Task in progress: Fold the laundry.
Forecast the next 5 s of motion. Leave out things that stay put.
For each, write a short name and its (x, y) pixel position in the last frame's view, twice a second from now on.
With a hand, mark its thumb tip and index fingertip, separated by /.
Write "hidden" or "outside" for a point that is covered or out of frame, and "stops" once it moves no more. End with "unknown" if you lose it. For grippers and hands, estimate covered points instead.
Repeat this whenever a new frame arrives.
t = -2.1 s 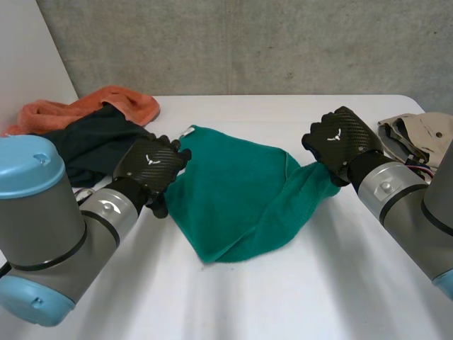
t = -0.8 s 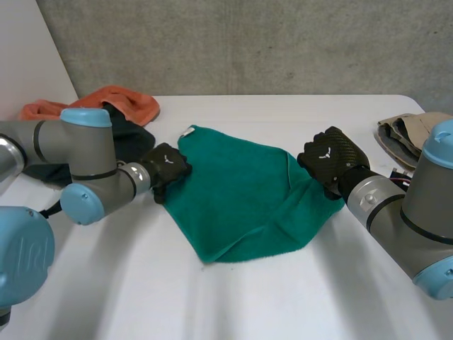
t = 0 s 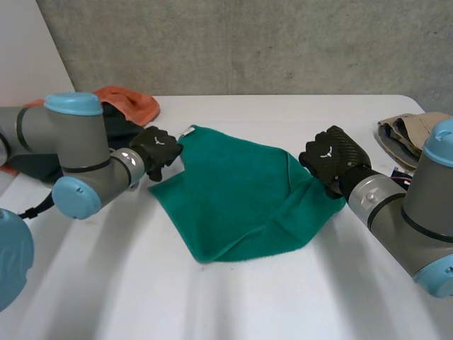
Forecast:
green towel: (239, 195) (239, 195) (241, 194) (244, 192) (246, 194) (246, 194) (244, 173) (242, 137) (226, 125) (204, 138) (232, 124)
left robot hand: (156, 179)/(180, 152) (155, 199)/(177, 173) (152, 188)/(171, 169) (146, 184)/(164, 164) (154, 199)/(174, 177) (163, 194)/(180, 178) (177, 196)/(188, 179) (194, 205)/(198, 180) (168, 168)/(170, 144) (104, 92)/(112, 79) (137, 138)/(146, 122)
right robot hand: (331, 195)/(313, 175) (330, 195)/(311, 175) (341, 187)/(323, 167) (355, 179)/(337, 161) (349, 187)/(333, 170) (349, 187)/(332, 170) (336, 140)/(321, 124) (314, 62)/(302, 48) (315, 57)/(303, 42) (344, 136)/(329, 117) (348, 136)/(332, 111)

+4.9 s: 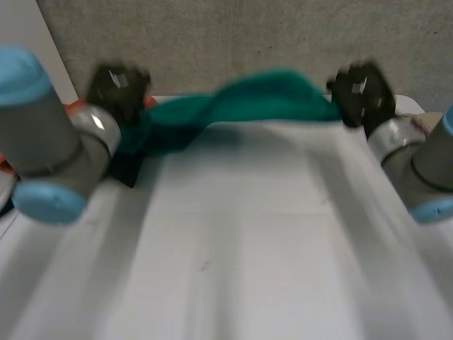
green towel: (228, 110) (248, 181) (242, 175) (236, 169) (231, 163) (231, 161) (231, 160) (236, 190) (204, 90) (196, 144) (197, 167)
left robot hand: (133, 123)/(142, 107) (152, 199)/(161, 184) (146, 197)/(156, 182) (140, 196)/(150, 180) (134, 194)/(144, 178) (123, 195)/(133, 179) (112, 195)/(122, 180) (80, 249)/(103, 230) outside (121, 109)/(134, 89) (112, 130)/(126, 110)
right robot hand: (348, 124)/(335, 103) (345, 182)/(319, 139) (341, 189)/(319, 152) (338, 195)/(318, 166) (335, 202)/(318, 179) (345, 196)/(328, 174) (355, 191)/(338, 170) (399, 244)/(369, 227) outside (349, 146)/(322, 94) (337, 163)/(314, 129)

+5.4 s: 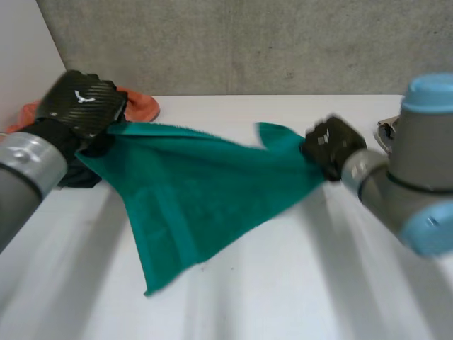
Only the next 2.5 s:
green towel: (199, 186) (225, 214) (225, 218) (234, 200) (243, 183) (252, 165)
left robot hand: (105, 147)/(119, 127) (119, 124)/(132, 107) (108, 144)/(121, 128) (113, 163)/(126, 146) (119, 181)/(131, 164) (124, 200)/(136, 182)
right robot hand: (327, 176)/(307, 157) (332, 217)/(296, 164) (353, 272)/(328, 227) (364, 249)/(341, 213) (375, 227)/(355, 199) (386, 204)/(369, 186)

